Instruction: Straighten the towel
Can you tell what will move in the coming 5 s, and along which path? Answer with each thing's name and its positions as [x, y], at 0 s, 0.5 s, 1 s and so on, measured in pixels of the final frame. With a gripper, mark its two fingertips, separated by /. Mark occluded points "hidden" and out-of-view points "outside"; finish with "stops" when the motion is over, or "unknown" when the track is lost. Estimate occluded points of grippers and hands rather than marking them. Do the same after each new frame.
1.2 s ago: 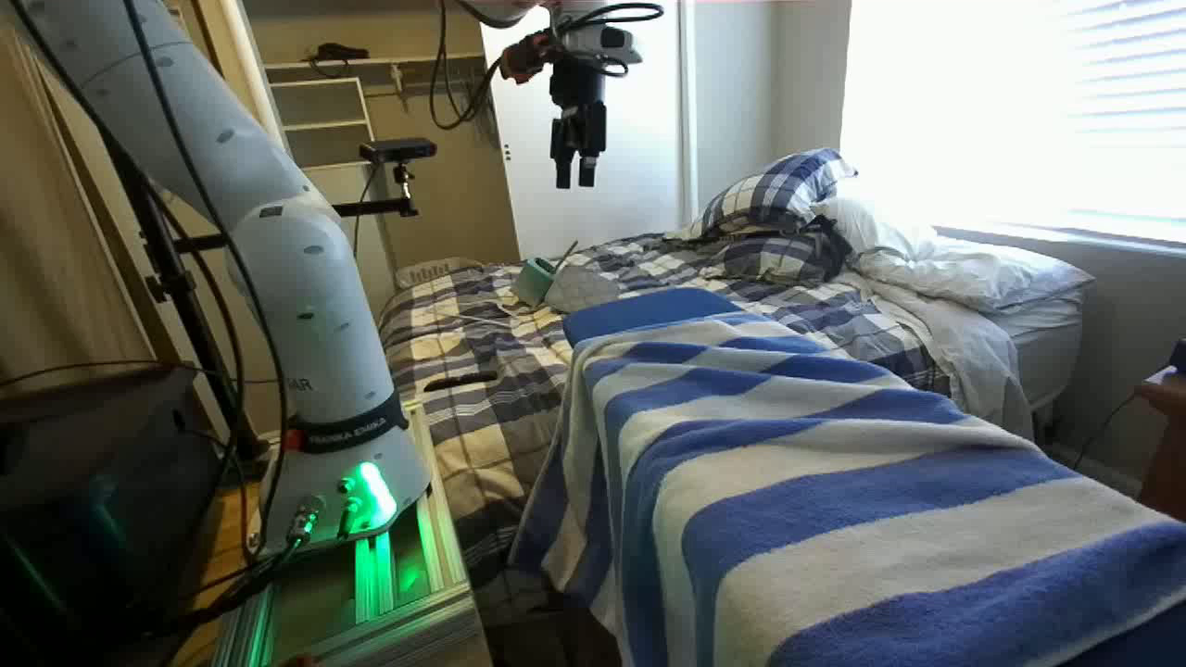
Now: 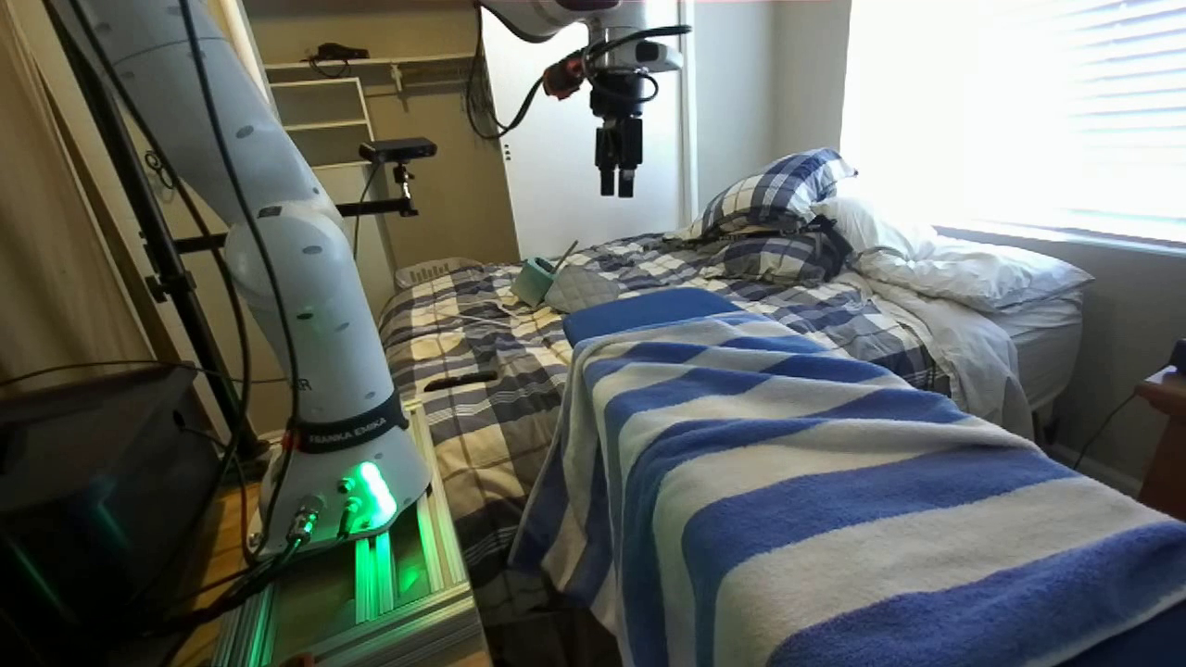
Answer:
gripper: [626, 197]/[609, 196] [674, 233]/[661, 234] [699, 262]/[684, 266] [700, 261]/[685, 265] [693, 272]/[684, 278] [711, 285]/[706, 293] [723, 300]/[718, 302] [729, 314]/[724, 314] [729, 317]/[726, 316] [736, 322]/[729, 321] [736, 325]/[730, 324]

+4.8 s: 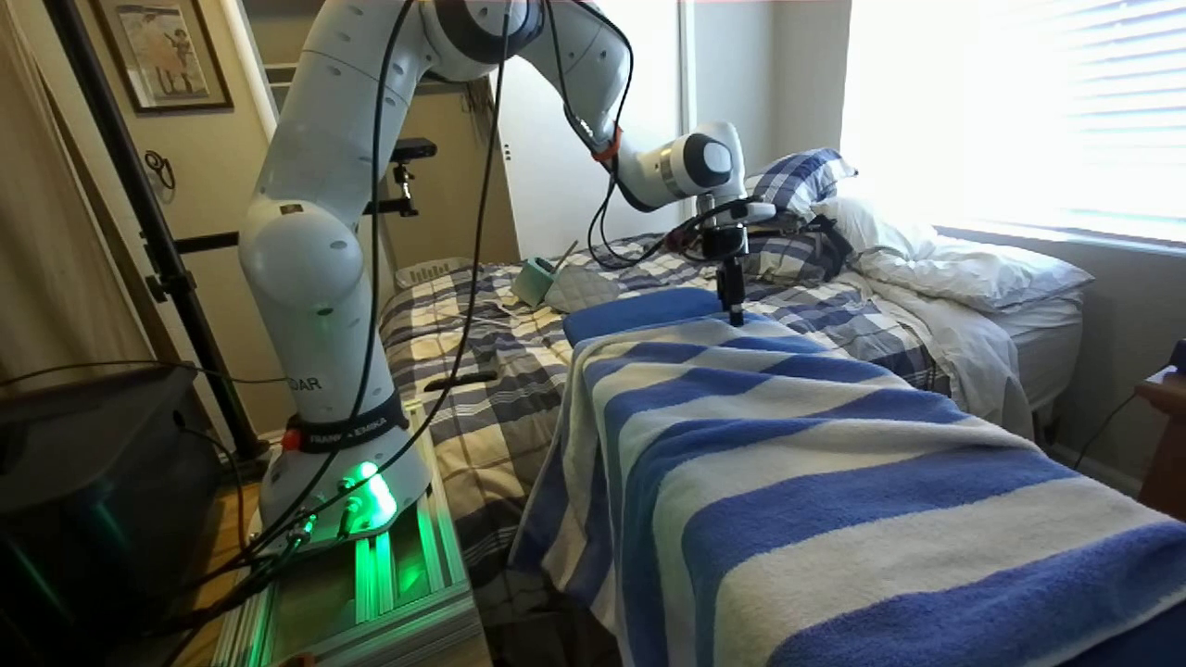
gripper: [737, 325]/[730, 323] [734, 324]/[731, 323] [733, 317]/[732, 317] [728, 289]/[727, 289] [721, 283]/[719, 284] [715, 286]/[713, 286] [711, 284]/[709, 284] [715, 281]/[713, 281] [711, 280]/[708, 279] [710, 247]/[698, 245] [664, 209]/[654, 211]

